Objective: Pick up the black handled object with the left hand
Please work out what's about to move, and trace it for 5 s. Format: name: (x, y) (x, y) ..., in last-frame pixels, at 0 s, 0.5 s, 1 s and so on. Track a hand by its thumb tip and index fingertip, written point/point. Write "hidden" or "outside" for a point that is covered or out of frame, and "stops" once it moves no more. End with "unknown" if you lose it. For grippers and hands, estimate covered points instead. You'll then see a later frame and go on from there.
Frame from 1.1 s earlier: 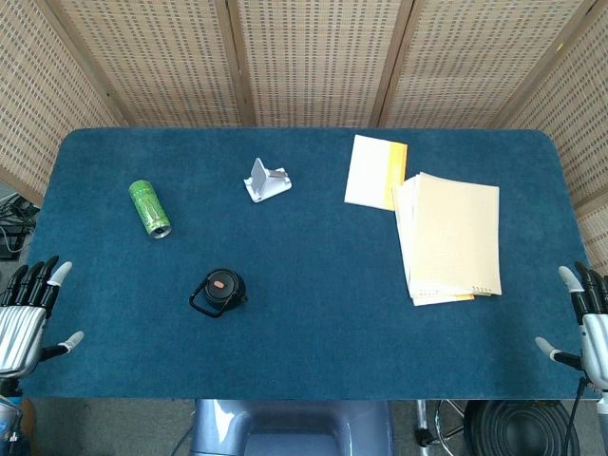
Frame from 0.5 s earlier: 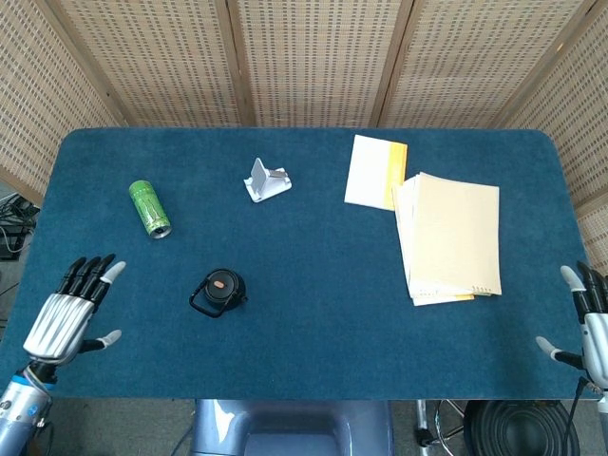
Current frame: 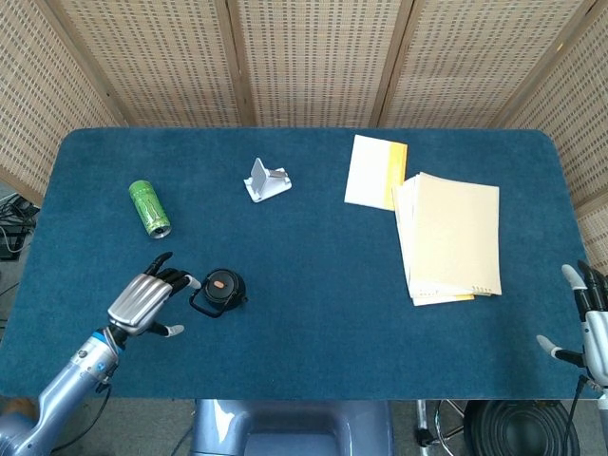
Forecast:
black teapot with handle: (221, 292) (221, 292) (221, 292) (221, 292) (221, 292) (219, 293) (221, 292) (215, 298) (199, 310) (188, 311) (179, 308)
left robot hand: (182, 329)/(199, 286) (202, 336)/(220, 297) (201, 345)/(221, 308) (198, 346)/(216, 310) (197, 347)/(212, 312) (197, 350)/(208, 313) (201, 344)/(210, 316) (205, 338)/(191, 325) (193, 325)/(171, 317) (193, 324)/(158, 314) (190, 313)/(153, 311)

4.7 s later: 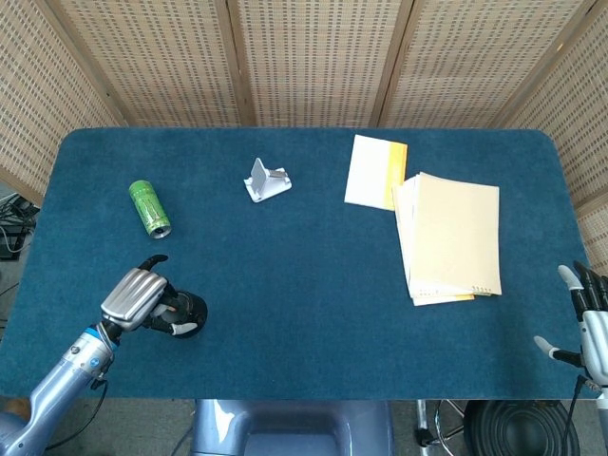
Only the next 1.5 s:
black teapot with handle: (182, 313) (177, 305) (169, 301) (156, 310)
left robot hand: (196, 326)/(154, 313) (186, 305)/(153, 309) (177, 288)/(152, 306) (175, 287)/(150, 304)

